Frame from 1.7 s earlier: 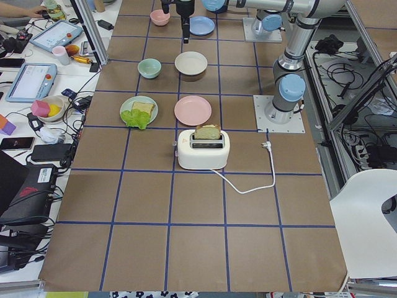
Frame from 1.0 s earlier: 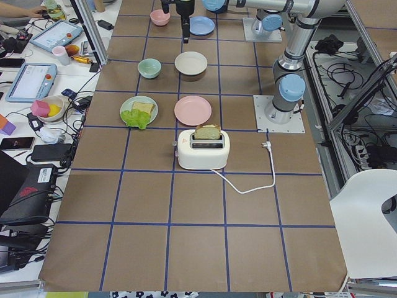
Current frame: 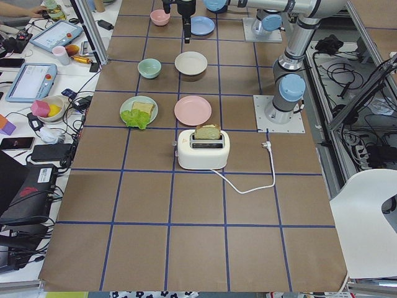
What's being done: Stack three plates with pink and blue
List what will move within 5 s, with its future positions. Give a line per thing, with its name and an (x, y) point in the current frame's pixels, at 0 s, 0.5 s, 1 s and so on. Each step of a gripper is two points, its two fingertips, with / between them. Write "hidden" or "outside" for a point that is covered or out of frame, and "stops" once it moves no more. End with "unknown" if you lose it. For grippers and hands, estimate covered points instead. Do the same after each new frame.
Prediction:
pink plate: (193, 110) (193, 110) (193, 110) (193, 110) (193, 110) (193, 110) (193, 110) (193, 110) (193, 109) (192, 107) (191, 93)
robot's left gripper: (187, 44)/(186, 32) (188, 44)/(186, 32) (188, 44)/(186, 32) (188, 44)/(187, 32) (190, 50)/(189, 38) (195, 73)/(193, 61) (197, 94)/(196, 83) (194, 100)/(193, 90) (194, 99)/(194, 96) (194, 95)/(194, 95) (190, 77)/(190, 76)
robot's right gripper: outside outside outside outside outside outside (194, 6)/outside (198, 9)/(196, 2) (199, 11)/(198, 5) (202, 16)/(201, 11) (203, 19)/(203, 16)

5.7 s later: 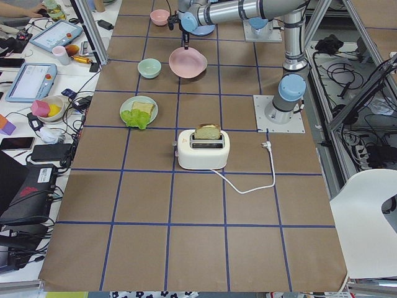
blue plate: (200, 25) (200, 25) (198, 24) (195, 21) (191, 22) (187, 27) (184, 32) (183, 38) (185, 45) (186, 51) (187, 55)
robot's left gripper: (187, 50)/(187, 50) (189, 45)/(189, 45) (190, 49)/(190, 46) (180, 46)/(180, 37) (176, 42)/(175, 31) (183, 44)/(180, 31) (184, 47)/(182, 35) stops
robot's right gripper: (203, 20)/(203, 19) (202, 20)/(202, 20) (199, 16)/(199, 16) (198, 12)/(198, 12) (195, 14)/(195, 14) (192, 18)/(192, 18) (191, 23)/(191, 22) (191, 28)/(192, 28) (194, 34)/(194, 34) (195, 42)/(195, 41) (195, 48)/(196, 47)

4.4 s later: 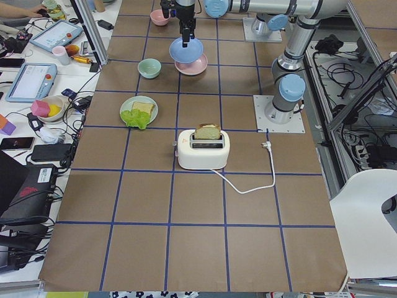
blue plate: (186, 50) (187, 54) (187, 58) (187, 58) (187, 58) (188, 58) (189, 58) stops
robot's right gripper: (194, 40)/(194, 40) (195, 47)/(196, 47) (196, 49)/(196, 49) (196, 49)/(196, 49) (196, 49)/(196, 48) (196, 48)/(196, 48) (196, 48)/(196, 48) (197, 49)/(198, 48) (194, 49)/(197, 45) (187, 44)/(191, 39) (181, 31)/(184, 26)

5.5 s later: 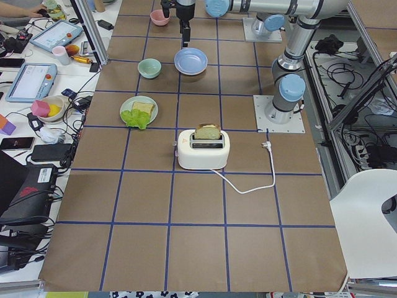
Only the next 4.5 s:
robot's right gripper: (181, 15)/(182, 8) (186, 5)/outside outside stops

